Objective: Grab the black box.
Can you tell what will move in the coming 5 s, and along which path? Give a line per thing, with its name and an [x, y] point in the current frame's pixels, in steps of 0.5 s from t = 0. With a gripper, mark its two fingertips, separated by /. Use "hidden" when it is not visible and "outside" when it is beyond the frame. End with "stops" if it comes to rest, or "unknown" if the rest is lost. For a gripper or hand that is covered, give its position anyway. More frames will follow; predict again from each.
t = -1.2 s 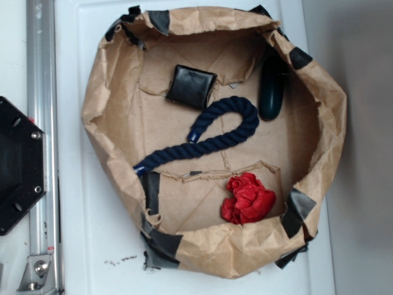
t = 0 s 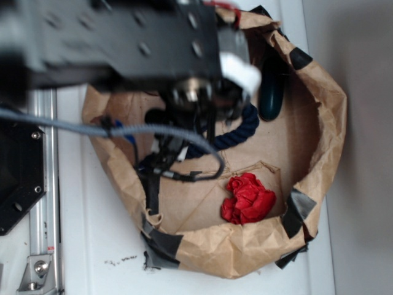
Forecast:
black box: hidden hidden [191, 87] [192, 86] [193, 83] [198, 85] [208, 94] [212, 100] [211, 99] [208, 97] [201, 90]
dark blue rope: [208, 135] [208, 135] [208, 135] [208, 135] [208, 135] [208, 136] [211, 141] [213, 146] stops
black robot gripper: [178, 104]/[221, 114] [177, 113]/[219, 122] [184, 91]/[226, 102] [178, 79]/[220, 91] [164, 67]/[206, 80] [172, 68]/[213, 81] [188, 83]/[228, 98] [193, 93]/[231, 108] [195, 93]/[230, 105] [190, 90]/[225, 100] [180, 80]/[215, 88]

